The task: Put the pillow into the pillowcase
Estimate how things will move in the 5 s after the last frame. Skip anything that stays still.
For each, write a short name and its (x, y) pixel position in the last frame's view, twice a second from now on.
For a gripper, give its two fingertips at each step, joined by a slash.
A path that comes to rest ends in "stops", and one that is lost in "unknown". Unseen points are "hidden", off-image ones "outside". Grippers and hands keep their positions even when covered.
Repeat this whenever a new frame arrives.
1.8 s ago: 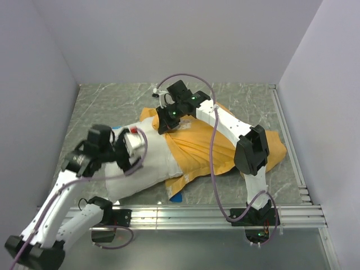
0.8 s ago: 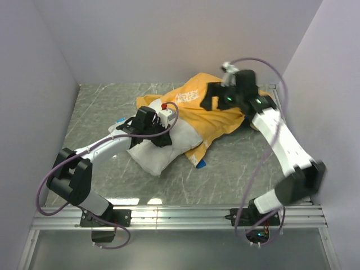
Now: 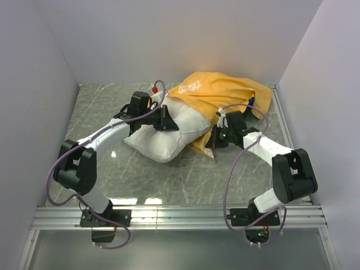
white pillow: (177, 124) (175, 128) (169, 129) (163, 128) (162, 126) (162, 128) (161, 133) (162, 140) (162, 144) (156, 152) (154, 155)
orange and blue pillowcase: (217, 102) (231, 128) (220, 124) (206, 113) (205, 107) (206, 110) (209, 116) (207, 125) (205, 131) (207, 139) (209, 141)
robot's left gripper: (178, 128)/(178, 128) (175, 115)/(175, 115) (161, 136)/(161, 136) (156, 135)/(156, 135) (161, 133)/(161, 133) (163, 132)/(163, 132) (167, 136)/(167, 136) (162, 150)/(162, 151) (163, 154)/(164, 155) (154, 140)/(160, 152) (136, 118)/(144, 122)
robot's right gripper: (205, 146)/(205, 146) (172, 162)/(172, 161) (199, 149)/(210, 141) (190, 124)/(203, 118) (211, 138)/(221, 144) (205, 134)/(205, 134) (185, 146)/(185, 146) (187, 120)/(194, 115) (188, 114)/(188, 114) (179, 143)/(179, 143) (180, 146)/(180, 146)

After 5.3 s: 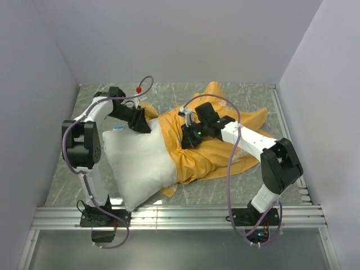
white pillow: (154, 155) (159, 140) (161, 160) (162, 160) (162, 160) (162, 161) (161, 162) (161, 164) (162, 165) (164, 164) (162, 166)
orange and blue pillowcase: (209, 141) (217, 132) (219, 147) (218, 148) (217, 147) (215, 149) (214, 153) (212, 147) (212, 147) (214, 149) (211, 151)
robot's left gripper: (150, 131)/(153, 133) (158, 119)/(159, 119) (161, 146)/(161, 147) (162, 146)/(162, 146) (162, 147)/(162, 148) (162, 148)/(162, 148) (166, 145)/(166, 145) (168, 146)/(168, 147) (168, 149)/(168, 149) (168, 148)/(168, 148) (171, 149)/(171, 149)
robot's right gripper: (181, 148)/(181, 148) (203, 113)/(212, 108) (200, 108)/(211, 103) (188, 124)/(196, 117) (190, 113)/(201, 105) (190, 121)/(190, 121) (170, 131)/(170, 131) (157, 131)/(157, 131) (167, 122)/(177, 115) (195, 120)/(195, 119) (170, 137)/(170, 137)

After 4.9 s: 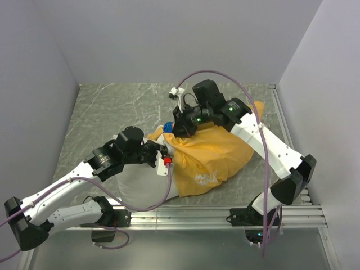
white pillow: (161, 167) (163, 162) (160, 153) (157, 154) (159, 152) (165, 138) (166, 133) (162, 135) (158, 138) (157, 143) (159, 141)
orange and blue pillowcase: (211, 152) (209, 148) (209, 134) (208, 132) (208, 130) (206, 120) (203, 114) (201, 115) (201, 118) (213, 143) (214, 141)
robot's left gripper: (171, 149)/(171, 149) (167, 143)/(167, 143) (139, 111)/(150, 126) (160, 155)/(168, 176) (166, 167)/(173, 186) (178, 140)/(178, 140) (169, 121)/(169, 121) (168, 120)/(168, 121) (169, 118)/(169, 118) (168, 125)/(168, 125) (166, 125)/(167, 126)
robot's right gripper: (170, 136)/(170, 136) (173, 123)/(174, 123) (192, 108)/(204, 103) (222, 133)/(235, 133) (229, 133)/(243, 133) (238, 128)/(252, 128) (229, 110)/(244, 104) (210, 113)/(218, 103) (174, 105)/(174, 105) (172, 131)/(174, 124) (236, 110)/(241, 103)

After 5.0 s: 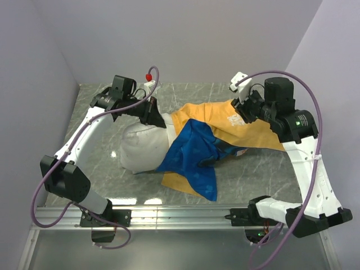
white pillow: (159, 141) (159, 141) (161, 144) (159, 145) (159, 143) (161, 137) (162, 136) (158, 135) (151, 137) (154, 135) (154, 135)
orange and blue pillowcase: (214, 141) (217, 141) (220, 143) (214, 144) (206, 138) (205, 118) (205, 114) (201, 116) (196, 122) (200, 117) (199, 116)
robot's left gripper: (166, 125)/(167, 126) (166, 127)/(166, 127) (170, 132)/(170, 132) (171, 134)/(171, 134) (171, 129)/(171, 130) (160, 113)/(160, 113) (161, 114)/(162, 114) (161, 114)/(161, 114) (160, 120)/(160, 120) (161, 119)/(161, 119) (157, 116)/(158, 116)
robot's right gripper: (236, 110)/(241, 103) (234, 106)/(240, 104) (209, 116)/(209, 116) (191, 132)/(191, 132) (179, 101)/(184, 98) (234, 86)/(250, 78) (225, 112)/(236, 107) (213, 120)/(213, 120) (196, 122)/(196, 122) (178, 153)/(178, 153) (210, 132)/(221, 122)

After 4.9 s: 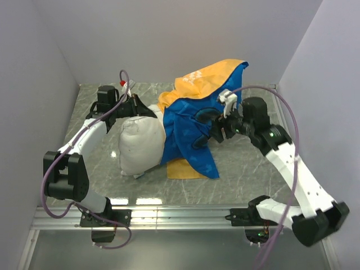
white pillow: (154, 135) (152, 135) (146, 135) (140, 116) (156, 145) (164, 155) (167, 157) (171, 164) (168, 146) (172, 148) (177, 165)
orange and blue pillowcase: (199, 116) (199, 121) (199, 132) (193, 119) (206, 133) (216, 151) (223, 166) (226, 164) (222, 141) (205, 123) (203, 123)
robot's left gripper: (158, 117)/(158, 116) (157, 116)/(157, 115) (157, 116)/(157, 115) (157, 94)/(157, 94) (166, 143)/(166, 144) (170, 157)/(171, 177) (143, 96)/(152, 107) (164, 135)/(167, 138) (171, 112)/(171, 112) (160, 156)/(160, 156) (169, 153)/(169, 155)
robot's right gripper: (208, 132)/(219, 122) (206, 135)/(206, 135) (174, 160)/(174, 160) (171, 135)/(171, 135) (192, 172)/(196, 152) (214, 127)/(230, 110) (203, 162)/(210, 146) (204, 163)/(209, 145) (205, 144)/(213, 127) (217, 122)/(236, 105) (202, 144)/(214, 129)

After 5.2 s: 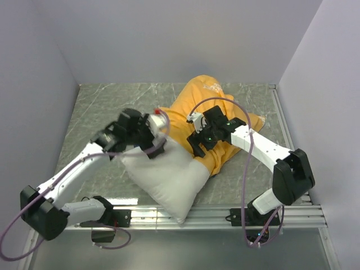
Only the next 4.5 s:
white pillow: (177, 166) (176, 167) (170, 152) (157, 124) (156, 143) (157, 142) (158, 139) (157, 138) (157, 140) (155, 144)
orange and blue pillowcase: (209, 123) (208, 122) (207, 115) (205, 106) (201, 129) (203, 128) (204, 126) (202, 125) (203, 125) (201, 123)
robot's left gripper: (154, 134)/(164, 150) (150, 143)/(158, 142) (171, 141)/(171, 141) (169, 121)/(169, 121) (166, 145)/(166, 146) (169, 145)/(169, 145) (169, 137)/(170, 137) stops
robot's right gripper: (195, 155)/(206, 144) (194, 155)/(204, 144) (192, 159)/(202, 146) (218, 113)/(236, 100) (209, 116)/(224, 106) (194, 121)/(196, 120) (185, 123)/(188, 120) (207, 104)/(213, 101) (189, 107)/(189, 107) (171, 119)/(171, 119)

